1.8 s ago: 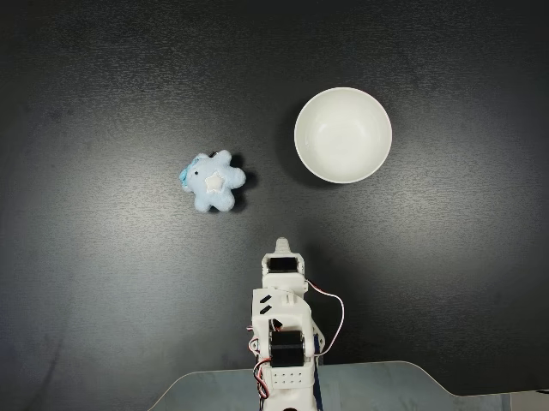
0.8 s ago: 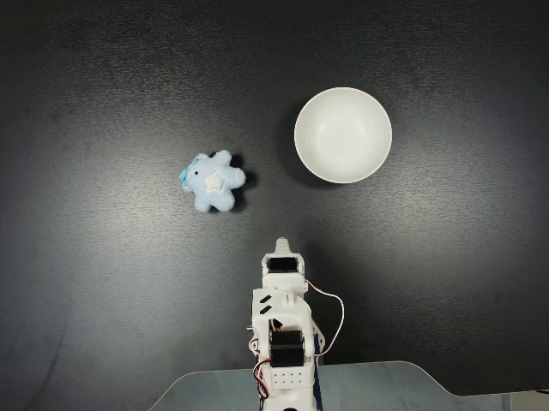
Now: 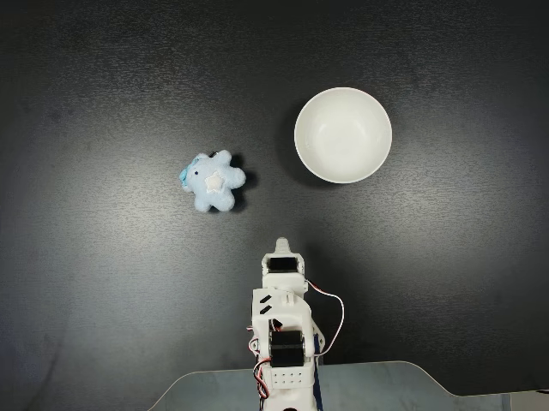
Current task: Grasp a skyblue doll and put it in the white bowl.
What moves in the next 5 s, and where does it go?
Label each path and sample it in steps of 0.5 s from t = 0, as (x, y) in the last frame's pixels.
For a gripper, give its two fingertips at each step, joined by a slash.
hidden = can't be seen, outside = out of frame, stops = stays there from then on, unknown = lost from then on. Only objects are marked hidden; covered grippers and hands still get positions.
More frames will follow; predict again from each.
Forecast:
white robot gripper: (282, 241)/(282, 239) (282, 241)/(282, 239) (282, 241)/(282, 239) (281, 233)/(281, 233) (279, 242)/(279, 245) (274, 214)/(275, 219) (179, 152)/(182, 154) (182, 135)/(184, 139) (202, 171)/(205, 177) (186, 148)/(211, 190) (180, 136)/(219, 200)

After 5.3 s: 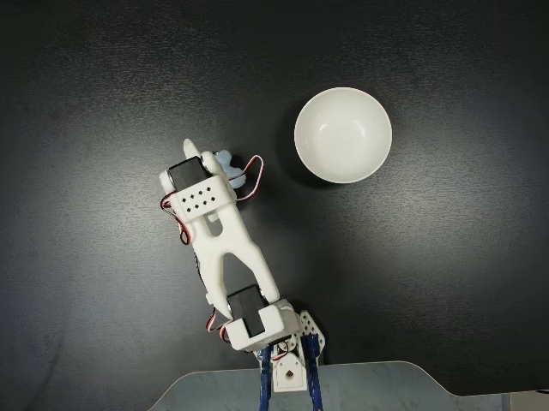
sky-blue plush doll: (213, 181) (213, 181) (213, 181) (213, 181) (213, 181) (217, 185) (220, 187) (221, 185) (217, 177) (257, 158) (312, 139)
white robot gripper: (187, 140)/(225, 205) (195, 152)/(228, 205) (198, 154)/(229, 203) (201, 156)/(229, 201) (210, 161)/(234, 199) (222, 176)/(235, 198) (228, 183)/(235, 196) (228, 180)/(236, 193) (223, 172)/(231, 184) (266, 153)/(272, 167) (322, 137)/(324, 152)

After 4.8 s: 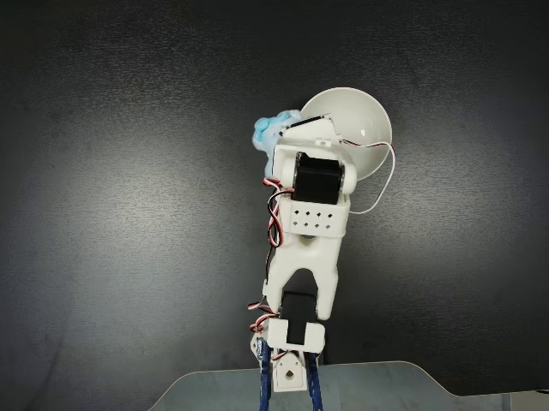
sky-blue plush doll: (293, 145) (341, 129) (345, 129) (348, 129) stops
white robot gripper: (303, 142)/(306, 157) (352, 128)/(351, 144) (355, 128)/(354, 143) (358, 128)/(357, 143) (359, 128)/(359, 142) (370, 63)/(360, 137) (368, 32)/(358, 111) (319, 38)/(320, 103) (297, 153)/(298, 190) (275, 269)/(277, 277) (273, 239)/(273, 238)

